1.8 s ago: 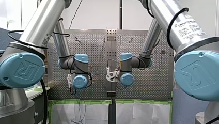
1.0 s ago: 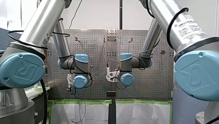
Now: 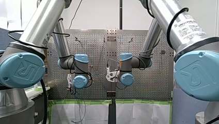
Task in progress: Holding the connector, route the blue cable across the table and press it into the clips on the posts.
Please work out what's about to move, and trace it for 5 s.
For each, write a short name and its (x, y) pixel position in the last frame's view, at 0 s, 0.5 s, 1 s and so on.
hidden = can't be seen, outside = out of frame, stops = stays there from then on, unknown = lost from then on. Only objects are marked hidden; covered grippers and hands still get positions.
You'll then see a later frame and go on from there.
robot's right gripper: (117, 74) (117, 74) (117, 74) (117, 74) (117, 74) (117, 74) (117, 74) (117, 74) (117, 74) (115, 84) (115, 86)

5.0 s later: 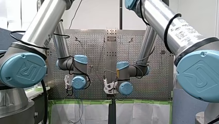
blue cable with connector: (82, 97) (81, 97) (81, 94) (80, 91) (79, 88) (78, 85) (77, 83) (77, 82) (76, 80) (74, 79) (73, 77)
robot's left gripper: (87, 77) (85, 79) (87, 76) (84, 69) (84, 60) (81, 52) (77, 49) (76, 45) (75, 43) (72, 41) (69, 40)
robot's right gripper: (115, 86) (115, 86) (114, 80) (109, 69) (104, 61) (100, 57) (97, 52) (95, 46) (92, 45) (91, 39) (89, 35)

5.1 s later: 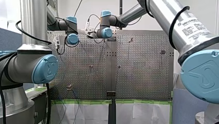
robot's left gripper: (70, 40) (68, 39) (69, 42) (69, 41) (65, 39) (65, 37) (67, 41) (67, 42) (65, 43) (64, 44) (69, 43)
robot's right gripper: (89, 35) (88, 36) (89, 36) (90, 37) (92, 37) (93, 37) (95, 39) stops

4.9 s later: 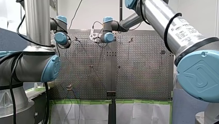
blue cable with connector: (74, 80) (76, 79) (76, 80) (75, 80) (76, 80) (76, 80) (76, 80) (75, 81) (76, 82) (76, 84) (76, 87)
robot's left gripper: (68, 44) (71, 36) (76, 35) (79, 37) (81, 37) (84, 38) (83, 39) (82, 41) (80, 43) (80, 50) (80, 62)
robot's right gripper: (96, 40) (97, 41) (97, 40) (97, 40) (97, 40) (97, 40) (97, 40) (97, 41) (96, 44) (97, 53) (100, 61)

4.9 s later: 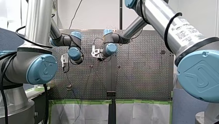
blue cable with connector: (76, 86) (76, 88) (77, 90) (79, 91) (79, 91) (80, 89) (81, 87) (81, 86) (81, 86) (82, 86) (84, 85)
robot's left gripper: (80, 60) (82, 65) (82, 67) (84, 66) (86, 67) (86, 66) (85, 67) (83, 64) (82, 67) (81, 67) (84, 65)
robot's right gripper: (99, 59) (101, 64) (101, 65) (103, 67) (104, 67) (105, 67) (107, 67) (108, 67) (109, 66) (110, 64) (110, 64)

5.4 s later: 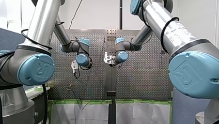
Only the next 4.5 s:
blue cable with connector: (86, 85) (90, 86) (93, 88) (91, 87) (91, 87) (91, 87) (90, 87) (90, 83) (90, 79) (90, 74)
robot's left gripper: (90, 64) (102, 60) (100, 65) (101, 64) (100, 65) (98, 68) (96, 67) (96, 65) (97, 58) (96, 48)
robot's right gripper: (110, 64) (110, 64) (110, 64) (110, 64) (110, 64) (110, 64) (110, 64) (111, 60) (112, 51) (112, 42)

